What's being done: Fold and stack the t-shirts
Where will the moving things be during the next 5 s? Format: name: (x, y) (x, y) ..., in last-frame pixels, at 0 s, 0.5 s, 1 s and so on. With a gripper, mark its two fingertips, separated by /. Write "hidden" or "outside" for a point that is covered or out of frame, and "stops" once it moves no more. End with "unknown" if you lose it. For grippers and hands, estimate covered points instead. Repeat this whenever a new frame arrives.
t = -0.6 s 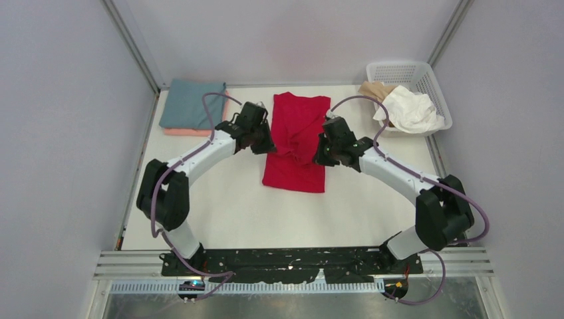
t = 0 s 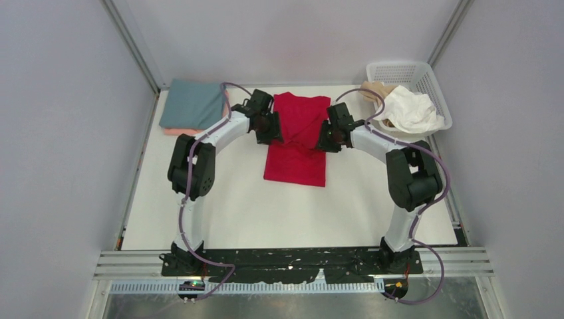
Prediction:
red t-shirt: (298, 140) (298, 140) (298, 139) (297, 140) (289, 162) (289, 181) (290, 174) (290, 170) stops
robot's left gripper: (273, 143)/(283, 141) (255, 155)/(278, 150) (258, 179)/(272, 174) (270, 175)/(270, 174) (260, 205)/(261, 205) (255, 204)/(255, 204) (261, 156)/(261, 156) (266, 143)/(266, 143) (256, 142)/(274, 135) (268, 185)/(285, 181) (257, 182)/(278, 179)
robot's right gripper: (316, 148)/(323, 150) (314, 152)/(335, 157) (312, 182)/(327, 186) (316, 183)/(318, 184) (315, 205)/(316, 205) (317, 207)/(318, 207) (320, 165)/(322, 166) (320, 152)/(321, 153) (312, 137)/(329, 145) (300, 140)/(315, 148) (300, 139)/(316, 147)

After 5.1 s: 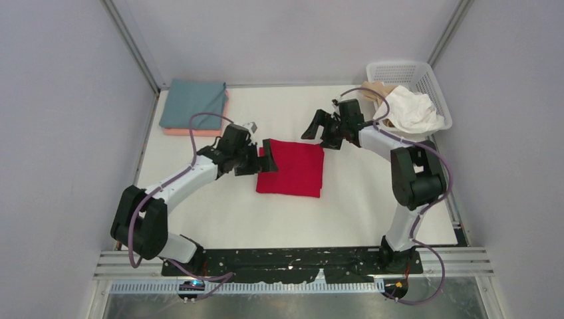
red t-shirt: (292, 168) (292, 168) (287, 166) (262, 149) (219, 103) (211, 93) (212, 89) (212, 84) (204, 95) (198, 101) (196, 103)
robot's left gripper: (255, 172)/(277, 168) (252, 167)/(272, 162) (274, 168)/(275, 168) (245, 136)/(246, 136) (208, 91)/(209, 91) (202, 76)/(202, 76) (204, 76)/(205, 77) (202, 73)/(203, 73) (186, 89)/(186, 89) (159, 100)/(179, 94) (172, 93)/(197, 85)
robot's right gripper: (303, 137)/(320, 145) (315, 143)/(333, 150) (317, 142)/(335, 148) (327, 145)/(347, 148) (328, 147)/(349, 150) (328, 150)/(348, 153) (328, 150)/(348, 153) (328, 151)/(349, 154) (330, 152)/(351, 156) (334, 150)/(356, 155) (341, 142)/(364, 146)

